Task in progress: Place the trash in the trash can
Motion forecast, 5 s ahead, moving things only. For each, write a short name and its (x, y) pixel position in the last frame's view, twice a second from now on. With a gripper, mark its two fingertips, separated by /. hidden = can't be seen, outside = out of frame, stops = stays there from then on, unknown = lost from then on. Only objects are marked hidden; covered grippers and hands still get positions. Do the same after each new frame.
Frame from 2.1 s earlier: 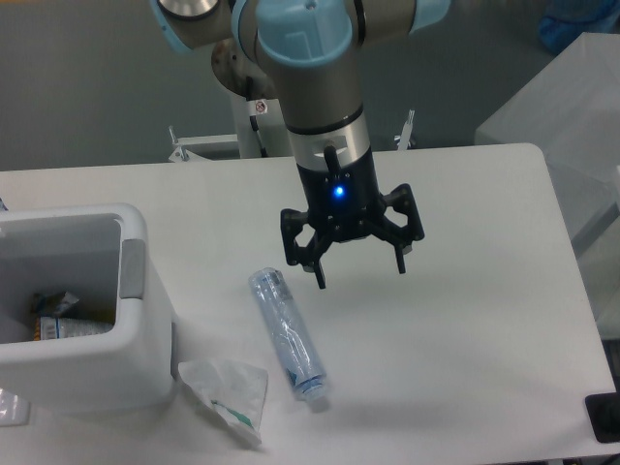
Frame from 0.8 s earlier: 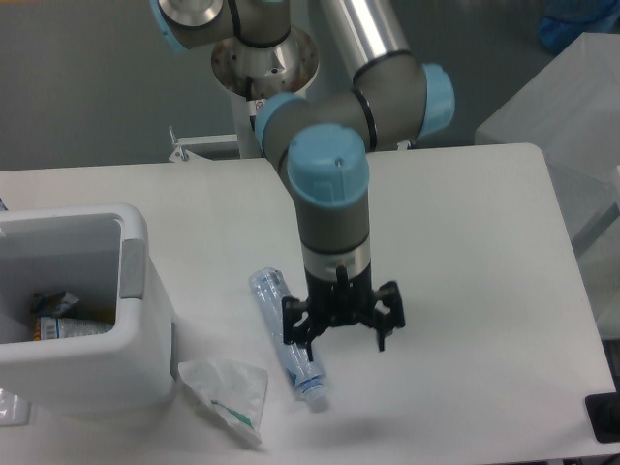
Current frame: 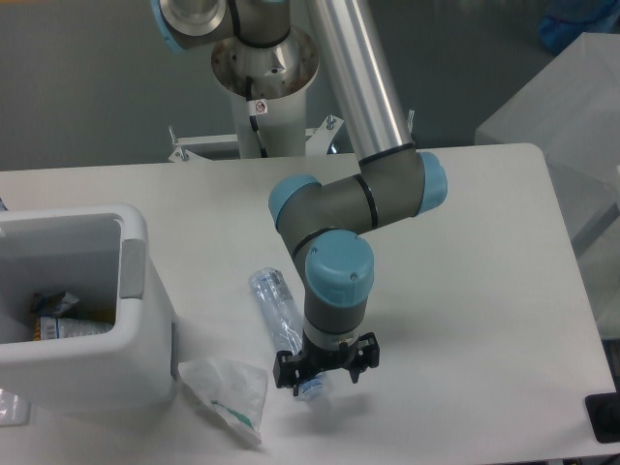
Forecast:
clear plastic bottle: (288, 334) (288, 334) (288, 334) (288, 334) (288, 335) (293, 333) (300, 330) (302, 332) (304, 339) (277, 318) (179, 260)
gripper: (352, 379)/(298, 392) (353, 386)/(301, 399) (348, 389)/(296, 403) (343, 390)/(300, 403) (340, 392)/(304, 403) (334, 394)/(309, 401) (330, 392)/(312, 398) (332, 399)/(312, 404) (353, 420)/(326, 424) (326, 391)/(294, 390) (195, 322)/(154, 315)

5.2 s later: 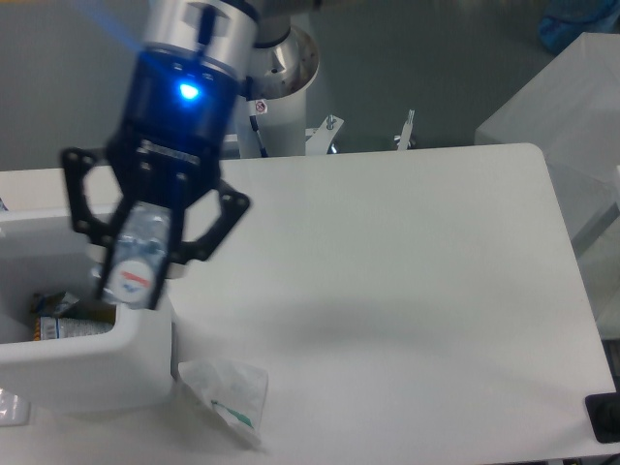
clear plastic bottle: (144, 240) (67, 250) (26, 264) (33, 284) (42, 294) stops
gripper: (157, 299)/(114, 290) (13, 307)/outside outside outside (25, 352)/outside (232, 360)/(144, 355) (291, 375)/(220, 386) (289, 403)/(227, 417) (273, 409)/(215, 425) (267, 411)/(213, 431) (256, 418)/(227, 429)

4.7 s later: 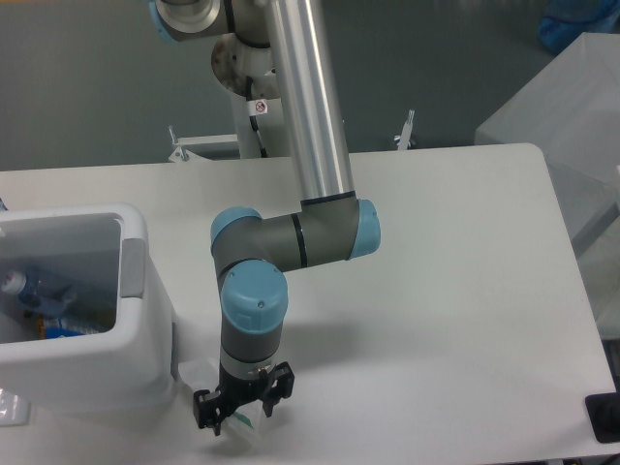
white plastic wrapper: (228, 395) (242, 393) (255, 386) (255, 373) (255, 361) (157, 313) (65, 284) (40, 286) (46, 293) (56, 300) hidden
gripper: (266, 414)/(216, 432) (254, 419)/(229, 428) (246, 416)/(239, 419) (252, 413)/(252, 413) (268, 394)/(268, 394) (140, 307)/(140, 307) outside outside outside (18, 314)/(4, 312) (55, 290)/outside

